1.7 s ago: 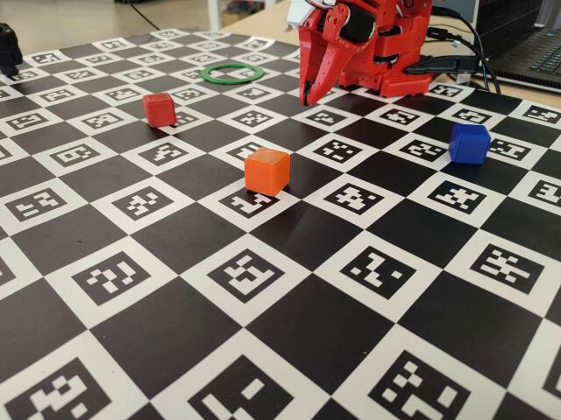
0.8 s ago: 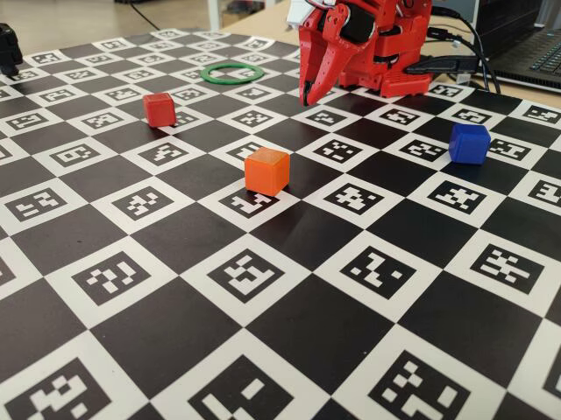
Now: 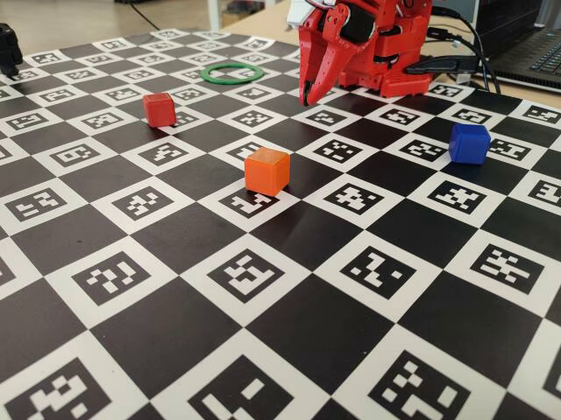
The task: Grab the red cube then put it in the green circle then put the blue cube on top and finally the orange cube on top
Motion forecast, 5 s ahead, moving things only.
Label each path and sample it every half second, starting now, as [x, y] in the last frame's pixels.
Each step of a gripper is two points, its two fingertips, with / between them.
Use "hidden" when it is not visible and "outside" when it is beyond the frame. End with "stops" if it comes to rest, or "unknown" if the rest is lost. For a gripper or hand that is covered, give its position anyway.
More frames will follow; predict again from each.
red robot gripper: [309, 104]/[304, 105] [309, 104]/[304, 105] [309, 104]/[304, 105] [309, 104]/[304, 105] [309, 104]/[304, 105] [309, 104]/[304, 105] [309, 104]/[304, 105] [309, 104]/[304, 105] [309, 104]/[304, 105] [309, 99]/[305, 100] [281, 79]/[288, 81]

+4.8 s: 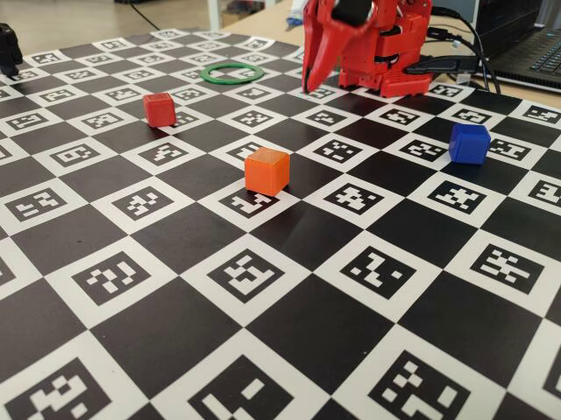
red cube: [160, 110] [160, 110] [160, 110] [160, 110] [160, 110] [160, 110] [161, 93] [166, 52] [230, 11] [245, 34] [237, 57]
red robot gripper: [310, 91]/[305, 92] [237, 60]/[263, 65] [164, 30]/[220, 38] [117, 32]/[193, 41] [111, 83]/[190, 90] [120, 109]/[186, 111] [132, 105]/[184, 104] [145, 65]/[185, 66] [212, 23]/[238, 18] [232, 46]/[252, 41] [225, 68]/[244, 64]

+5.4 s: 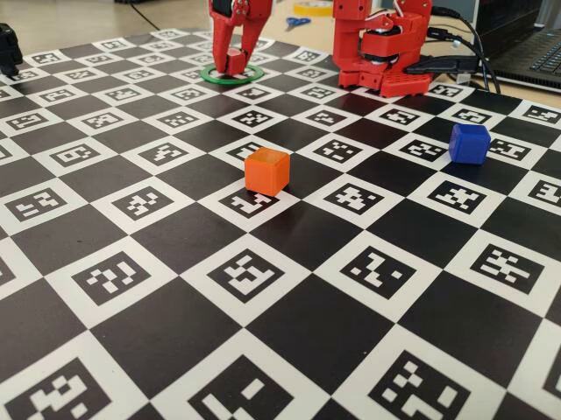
red robot gripper: [222, 73]/[242, 67] [218, 75]/[242, 69] [207, 74]/[251, 71] [191, 1]/[237, 11] outside outside outside [481, 63]/[444, 60] [483, 120]/[458, 102] [477, 143]/[463, 119] [478, 159]/[465, 133]

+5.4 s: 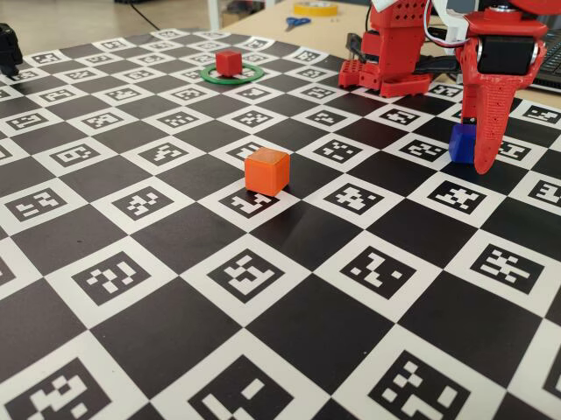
blue cube: [469, 144] [424, 101] [308, 24] hidden hidden [231, 25] [229, 36] [229, 41] stops
red robot gripper: [481, 173]/[468, 145] [428, 125]/[425, 106] [299, 45]/[314, 37] outside outside [217, 36]/[241, 30] [215, 47]/[240, 40] [215, 50]/[239, 43] [213, 51]/[240, 45] [212, 50]/[250, 43] outside

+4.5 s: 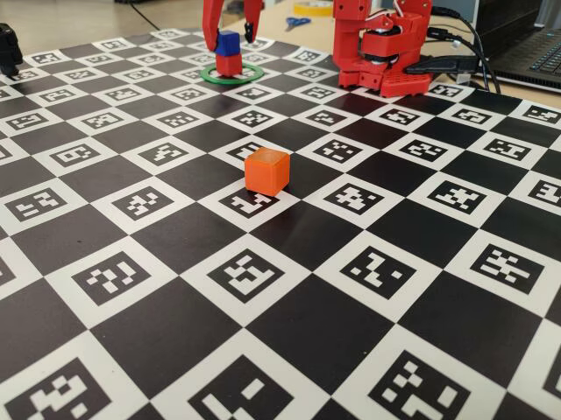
orange cube: [267, 171] [267, 171] [267, 171] [267, 171] [267, 171] [267, 171] [267, 171] [267, 171] [267, 171] [273, 166] [234, 40]
red robot gripper: [212, 50]/[250, 43] outside outside outside [221, 56]/[279, 53] [252, 142]/[288, 119] [255, 192]/[286, 157] [238, 202]/[274, 168] [252, 195]/[274, 169] [261, 187]/[279, 166] [217, 58]/[242, 45]

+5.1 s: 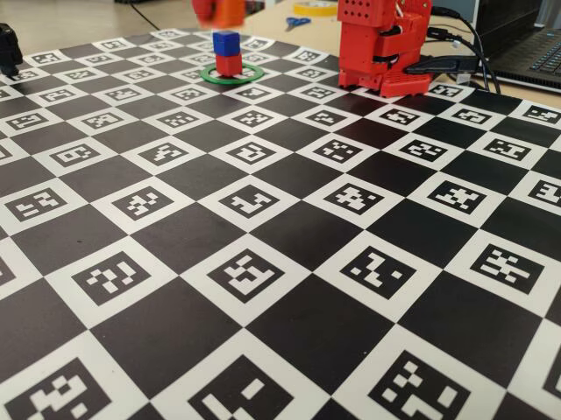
orange cube: [224, 9] hidden hidden [228, 1] [227, 9] [226, 15] [225, 19] stops
red robot gripper: [206, 26]/[232, 15] outside outside [214, 3]/[238, 0] [213, 14]/[237, 11] [212, 23]/[236, 18] [211, 27]/[236, 21] [205, 24]/[241, 21] [195, 18]/[246, 18] outside outside

